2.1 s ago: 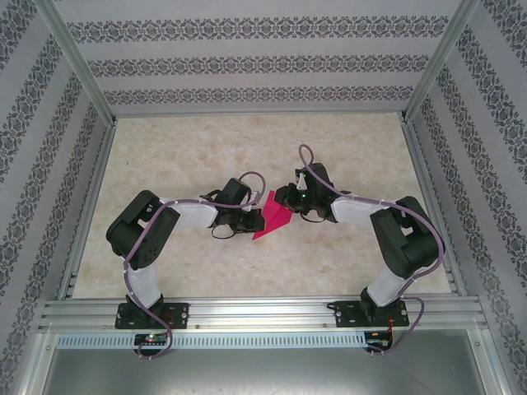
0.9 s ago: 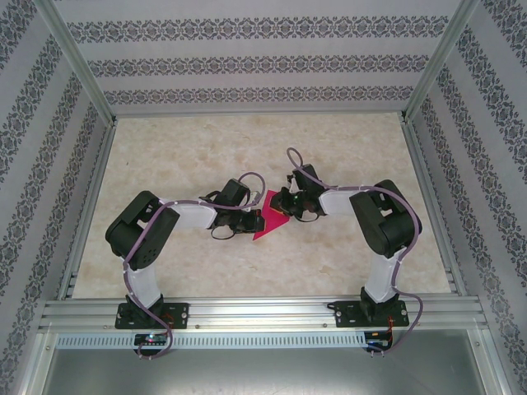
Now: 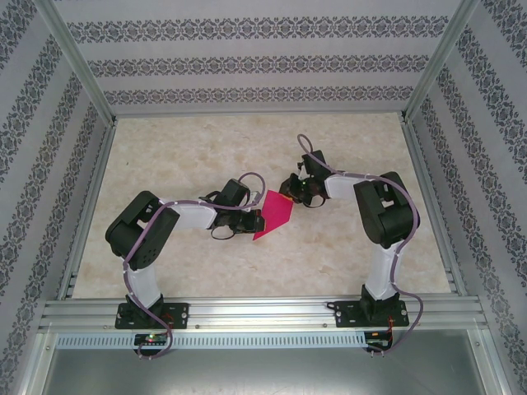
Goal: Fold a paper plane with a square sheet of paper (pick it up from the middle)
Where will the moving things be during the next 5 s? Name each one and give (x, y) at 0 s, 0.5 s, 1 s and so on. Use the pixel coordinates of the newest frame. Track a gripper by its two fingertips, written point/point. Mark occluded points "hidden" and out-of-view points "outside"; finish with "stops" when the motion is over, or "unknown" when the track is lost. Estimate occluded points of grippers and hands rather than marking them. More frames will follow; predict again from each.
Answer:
robot's right gripper: (281, 193)/(284, 195) (288, 184)/(291, 187) (268, 201)/(268, 201) (269, 207)/(269, 207) (267, 206)/(267, 206) (267, 205)/(267, 206) (267, 206)/(267, 206) (267, 206)/(267, 206) (267, 206)/(268, 207) (265, 210)/(266, 211) (271, 205)/(273, 206)

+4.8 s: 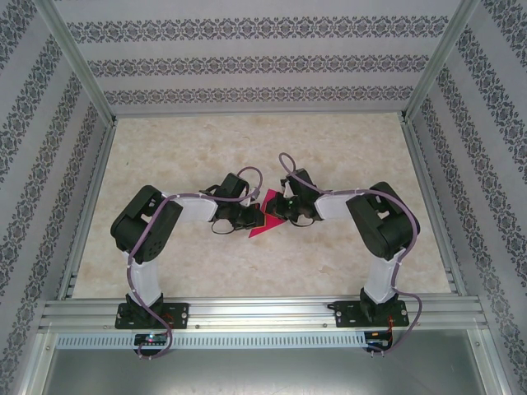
robot's left gripper: (264, 226)/(264, 225) (264, 226)/(264, 226) (264, 233)/(266, 233) (259, 214)/(266, 214) (251, 220)/(260, 220) (251, 223)/(260, 223) (252, 224)/(260, 224) (258, 228)/(265, 227) (259, 229)/(266, 229) stops
robot's right gripper: (266, 211)/(267, 212) (283, 193)/(285, 194) (288, 187)/(292, 189) (290, 218)/(298, 222) (285, 220)/(292, 225) (282, 219)/(290, 225) (279, 218)/(285, 223) (283, 217)/(290, 223) stops

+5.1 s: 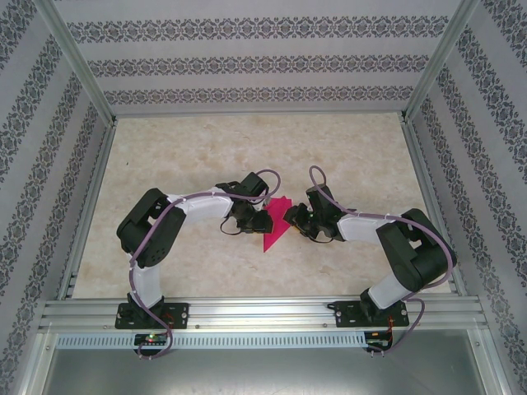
red folded paper: (276, 220) (274, 220) (274, 219) (273, 218) (272, 217) (272, 216) (276, 212) (288, 204) (292, 203) (298, 201) (302, 200)
robot's left gripper: (263, 232)/(269, 232) (265, 234)/(271, 234) (263, 233)/(269, 233) (257, 229)/(264, 229) (255, 232)/(261, 232) (255, 232)/(261, 232) (251, 224)/(259, 224) (239, 210)/(249, 209) (225, 205)/(239, 200) (214, 199)/(236, 189) (211, 201)/(237, 188)
robot's right gripper: (283, 219)/(290, 225) (278, 215)/(285, 221) (276, 214)/(282, 220) (272, 212)/(278, 218) (270, 212)/(276, 217) (267, 213)/(270, 216) (273, 210)/(273, 210) (288, 205)/(288, 205) (290, 203)/(290, 203) (294, 199)/(295, 199) (302, 201)/(303, 201)

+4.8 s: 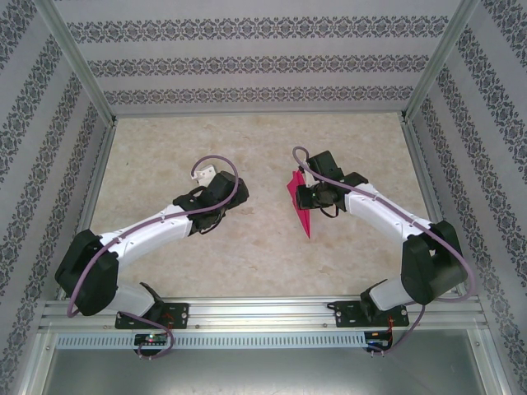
red folded paper: (301, 200) (305, 199) (302, 198) (292, 203) (284, 211) (277, 218) (274, 222) stops
robot's left gripper: (211, 200)/(237, 187) (210, 200)/(237, 187) (206, 199)/(233, 186) (199, 200)/(226, 186) (198, 200)/(224, 186) (196, 205)/(223, 190) (204, 206)/(231, 193) (209, 212)/(235, 199) (218, 206)/(242, 192) (230, 201)/(254, 189) (238, 210)/(262, 201)
robot's right gripper: (298, 200)/(299, 200) (302, 197)/(303, 197) (301, 196)/(302, 196) (292, 202)/(293, 202) (282, 214)/(283, 214) (274, 221)/(279, 219) (257, 215)/(278, 209) (273, 201)/(282, 204) (277, 199)/(283, 202) (287, 207)/(294, 210) (281, 214)/(286, 216)

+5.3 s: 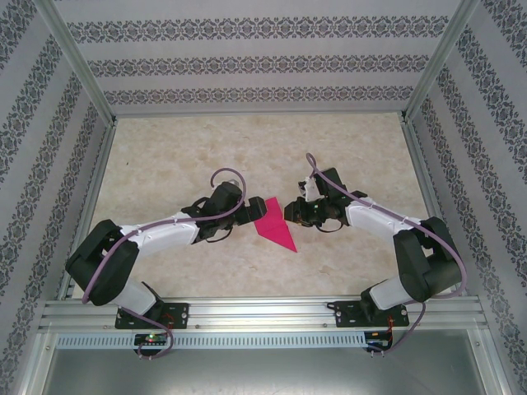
robot's left gripper: (238, 216)/(261, 208) (240, 219)/(264, 210) (242, 218)/(266, 210) (243, 219)/(266, 210) (246, 222)/(269, 214) (258, 228)/(275, 219) (262, 228)/(274, 220) (268, 225)/(274, 220) (275, 218)/(275, 218) (272, 219)/(272, 219) (270, 217)/(270, 217)
robot's right gripper: (282, 218)/(286, 220) (279, 222)/(282, 223) (275, 221)/(279, 222) (276, 223)/(280, 225) (281, 226)/(284, 228) (281, 225)/(284, 227) (281, 225)/(284, 227) (281, 224)/(284, 227) (284, 222)/(288, 225) (296, 217)/(304, 219) (278, 236)/(287, 230)

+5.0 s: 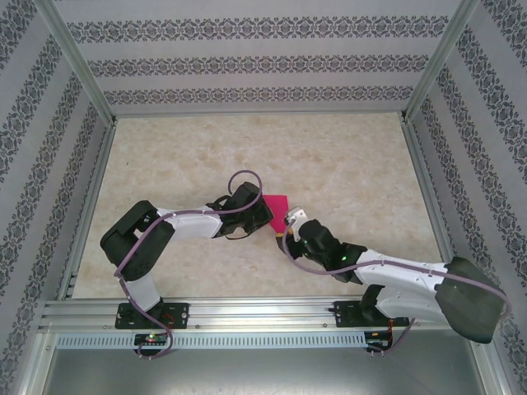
robot's left gripper: (270, 217)/(270, 217) (270, 217)/(271, 216) (269, 217)/(269, 217) (269, 217)/(269, 217) (269, 218)/(270, 217) (269, 218)/(270, 218) (263, 219)/(272, 213) (243, 208)/(258, 197) (243, 213)/(259, 202) (247, 214)/(261, 204) (253, 214)/(272, 202)
robot's right gripper: (278, 236)/(288, 230) (278, 242)/(285, 235) (274, 235)/(278, 231) (276, 233)/(277, 231) (272, 231)/(278, 225) (274, 231)/(277, 229) stops

